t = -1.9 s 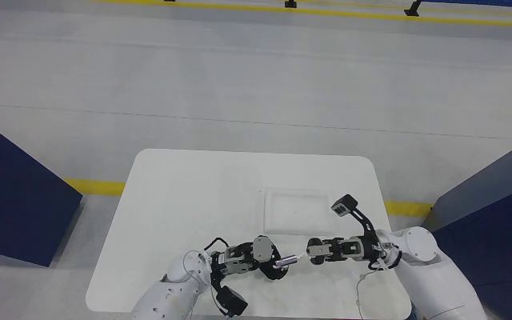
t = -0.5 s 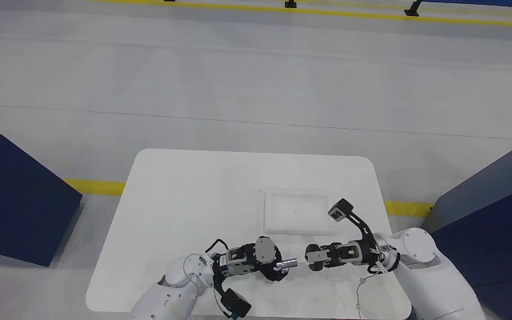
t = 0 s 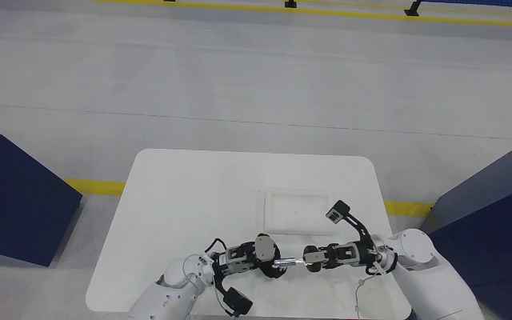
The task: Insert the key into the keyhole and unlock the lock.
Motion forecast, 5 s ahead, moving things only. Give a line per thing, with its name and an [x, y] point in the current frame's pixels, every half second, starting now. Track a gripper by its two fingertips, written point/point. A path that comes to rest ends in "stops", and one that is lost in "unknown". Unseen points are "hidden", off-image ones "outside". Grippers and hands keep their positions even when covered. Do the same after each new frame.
black chain lock with silver cylinder: [275, 264] [274, 263] [273, 262] [271, 259] [269, 257] [269, 256] [269, 256] [268, 257] [266, 253] stops
small metal key: [303, 260] [300, 262] [298, 261] [298, 259] [298, 255] [298, 254] [297, 256] [295, 260] [294, 256] [294, 253] [294, 251]
robot's left gripper: [277, 246]/[277, 247] [277, 245]/[277, 246] [275, 243]/[276, 244] [271, 238]/[272, 239] [269, 235]/[269, 235] [269, 234]/[269, 235] [269, 235]/[270, 235] [270, 236]/[271, 236] [268, 231]/[269, 231] stops
robot's right gripper: [302, 259]/[302, 259] [299, 263]/[299, 263] [296, 265]/[295, 265] [301, 257]/[297, 263] [309, 251]/[304, 256] [308, 252]/[307, 253] [305, 255]/[305, 255] [301, 262]/[301, 262] [298, 255]/[298, 255] [296, 253]/[296, 253] [296, 250]/[296, 250]

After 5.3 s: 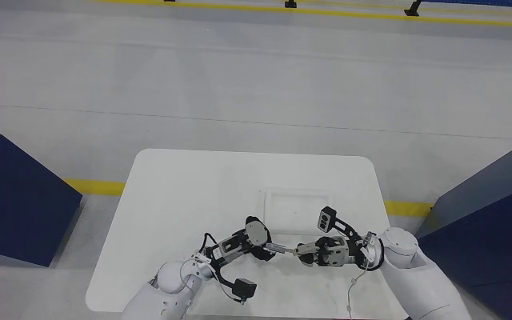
black chain lock with silver cylinder: [266, 249] [265, 249] [265, 250] [263, 251] [263, 252] [263, 253] [262, 252] [261, 251] [263, 255] [264, 263] [262, 265]
robot's left gripper: [267, 228]/[267, 228] [267, 228]/[267, 228] [267, 228]/[267, 228] [267, 228]/[267, 228] [267, 228]/[267, 228] [267, 227]/[268, 228] [266, 225]/[266, 225] [268, 225]/[268, 225] [268, 225]/[268, 226] [268, 225]/[269, 225] [263, 218]/[264, 218]
robot's right gripper: [295, 251]/[295, 251] [295, 251]/[294, 251] [294, 248]/[294, 249] [289, 252]/[289, 253] [289, 251]/[289, 252] [292, 254]/[292, 255] [294, 254]/[294, 255] [291, 256]/[291, 257] [291, 258]/[291, 259] [292, 259]/[292, 259] [300, 237]/[300, 260]

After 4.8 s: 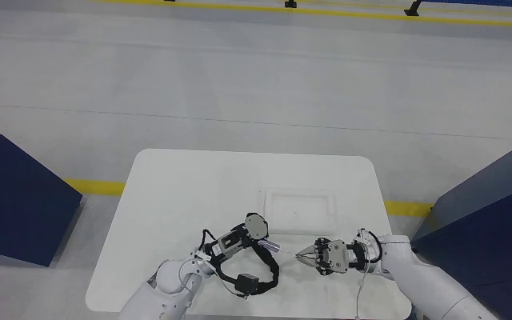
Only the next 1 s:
small metal key: [288, 253] [282, 247] [277, 241]
robot's left gripper: [266, 222]/[267, 222] [258, 213]/[258, 213] [252, 207]/[253, 208]
robot's right gripper: [295, 254]/[295, 255] [329, 199]/[316, 249] [360, 185]/[326, 225]

